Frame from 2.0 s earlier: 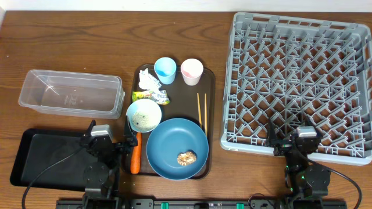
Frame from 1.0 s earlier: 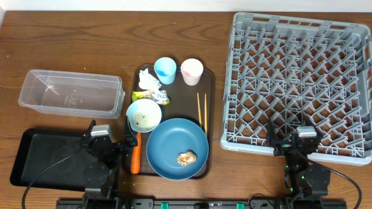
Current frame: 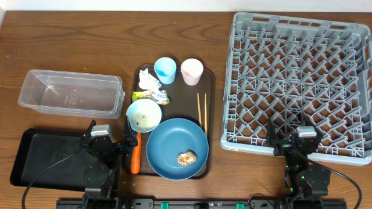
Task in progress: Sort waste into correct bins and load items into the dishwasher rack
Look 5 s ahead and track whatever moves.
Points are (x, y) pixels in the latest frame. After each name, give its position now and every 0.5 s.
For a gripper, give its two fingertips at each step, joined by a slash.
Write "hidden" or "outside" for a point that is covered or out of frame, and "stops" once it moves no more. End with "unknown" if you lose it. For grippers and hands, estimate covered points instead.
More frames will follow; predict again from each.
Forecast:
light blue cup: (165, 70) (165, 70) (165, 70) (165, 70) (165, 70) (165, 70) (164, 71) (180, 74) (194, 80) (198, 85) (205, 86)
left gripper: (94, 120)/(127, 118) (95, 112)/(130, 112) (96, 105)/(134, 105) (137, 84)/(145, 103) (149, 62)/(153, 75) (157, 64)/(162, 71) (158, 67)/(161, 70) (172, 69)/(174, 73) (183, 74)/(183, 78) (187, 77)/(186, 83) (188, 77)/(187, 83)
right gripper: (270, 120)/(307, 117) (266, 111)/(303, 108) (263, 102)/(299, 98) (256, 85)/(259, 78) (254, 85)/(257, 80) (254, 85)/(257, 80) (254, 85)/(257, 80) (246, 81)/(249, 75) (226, 97)/(229, 75) (204, 108)/(212, 75) (208, 103)/(219, 76)

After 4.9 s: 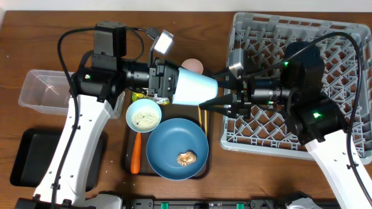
light blue cup: (195, 88) (248, 78) (305, 96) (300, 98) (290, 101) (291, 101) (292, 102) (292, 102) (292, 102) (292, 102) hidden
pink cup: (192, 71) (192, 71) (192, 71) (192, 71) (191, 72) (190, 73) (188, 74) (191, 70) (198, 76) (201, 90) (202, 99)
left gripper: (187, 80)/(186, 86) (189, 68)/(189, 71) (185, 68)/(185, 72) (185, 69)/(185, 72) (183, 69)/(184, 72) (182, 70)/(184, 74) (181, 71)/(184, 75) (186, 66)/(188, 70) (188, 72)/(189, 77) (193, 86)/(193, 91) (197, 88)/(196, 100)
right gripper: (199, 106)/(208, 77) (245, 94)/(260, 75) (298, 105)/(312, 95) (294, 101)/(305, 88) (286, 98)/(294, 86) (274, 94)/(280, 85) (263, 89)/(266, 84) (255, 87)/(259, 81) (241, 84)/(256, 66) (223, 107)/(227, 75) (209, 119)/(208, 82)

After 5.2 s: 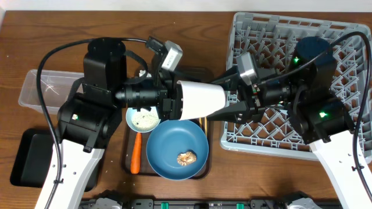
pink cup: (201, 100) (262, 80) (321, 87) (321, 97) (321, 107) stops
left gripper: (198, 83)/(196, 100) (181, 68)/(195, 83) (168, 69)/(182, 78) (168, 76)/(176, 83) (167, 83)/(171, 87) (160, 100)/(164, 109) (157, 89)/(166, 97) (150, 87)/(164, 93) (151, 87)/(162, 91) (149, 82)/(161, 85) (153, 87)/(157, 89)
right gripper: (206, 118)/(208, 83) (262, 95)/(274, 73) (316, 95)/(327, 85) (318, 98)/(321, 86) (320, 100)/(315, 88) (288, 83)/(285, 71) (270, 80)/(272, 74) (269, 81)/(272, 76) (270, 81)/(273, 76) (271, 82)/(274, 77) (271, 85)/(274, 79)

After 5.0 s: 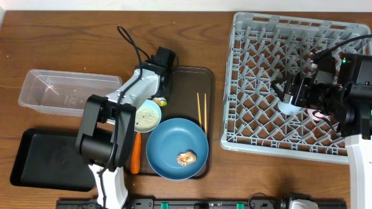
yellow foil snack wrapper: (149, 99) (150, 97) (151, 96) (151, 96) hidden hidden hidden hidden hidden hidden (100, 96)
left gripper: (153, 88)/(157, 89) (135, 85)/(139, 86) (117, 86)/(122, 88) (130, 87)/(142, 90) (153, 95)/(166, 103) (154, 96)/(163, 102) (148, 97)/(153, 100) (130, 99)/(140, 102) (112, 101)/(127, 105) (130, 108)/(145, 113) (149, 114)/(162, 118)

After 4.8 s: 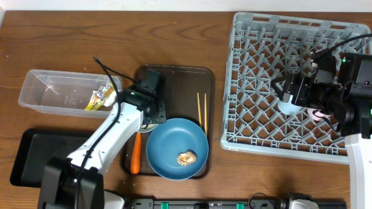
small light blue bowl: (144, 116) (144, 116) (142, 116) (142, 110) (123, 114) (76, 132) (65, 146) (53, 151) (54, 150) (59, 150) (70, 114)
white rice: (144, 118) (144, 118) (142, 119) (142, 114) (122, 119) (73, 136) (67, 156) (69, 171) (73, 171) stops
left gripper: (146, 114)/(160, 118) (152, 115)/(164, 118) (155, 118)/(159, 119) (156, 112)/(160, 113) (136, 111)/(140, 112) (85, 118)/(89, 116) (67, 135)/(70, 130) (53, 144)/(55, 139) (53, 143)/(55, 138) (58, 144)/(60, 139) (75, 114)/(78, 109)

